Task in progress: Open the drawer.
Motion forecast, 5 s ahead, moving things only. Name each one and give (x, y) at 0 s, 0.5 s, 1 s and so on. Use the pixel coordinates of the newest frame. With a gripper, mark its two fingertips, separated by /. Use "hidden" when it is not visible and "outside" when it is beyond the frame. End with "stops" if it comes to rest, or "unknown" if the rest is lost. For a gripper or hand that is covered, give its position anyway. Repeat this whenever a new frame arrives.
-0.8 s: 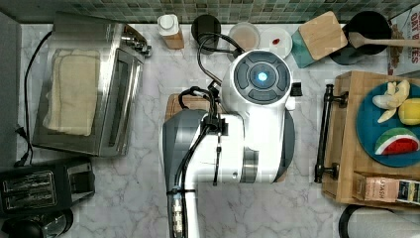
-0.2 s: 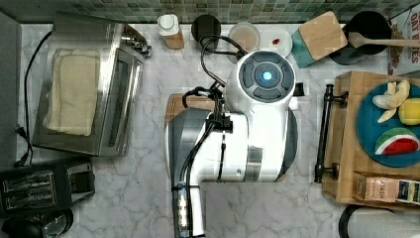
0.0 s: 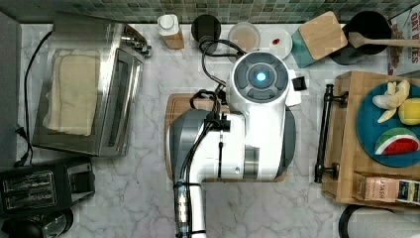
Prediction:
gripper: (261, 118)/(231, 99) (272, 117)/(240, 108) (292, 123)/(260, 118) (321, 128)/(290, 122) (333, 122)/(300, 118) (333, 124)/(302, 123) (339, 136)/(309, 134) (344, 138)/(314, 133) (341, 133)/(313, 125) (336, 128)/(308, 121) (330, 134)/(303, 127)

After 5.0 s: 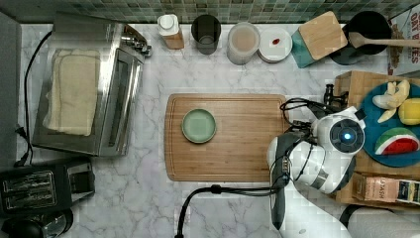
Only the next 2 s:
wooden drawer with black handle: (366, 138) (366, 138) (359, 137) (337, 134) (317, 131)
gripper: (330, 134)/(303, 127) (329, 134)/(302, 127) (325, 135)/(299, 125) (294, 128)/(269, 119) (260, 124)/(234, 119)

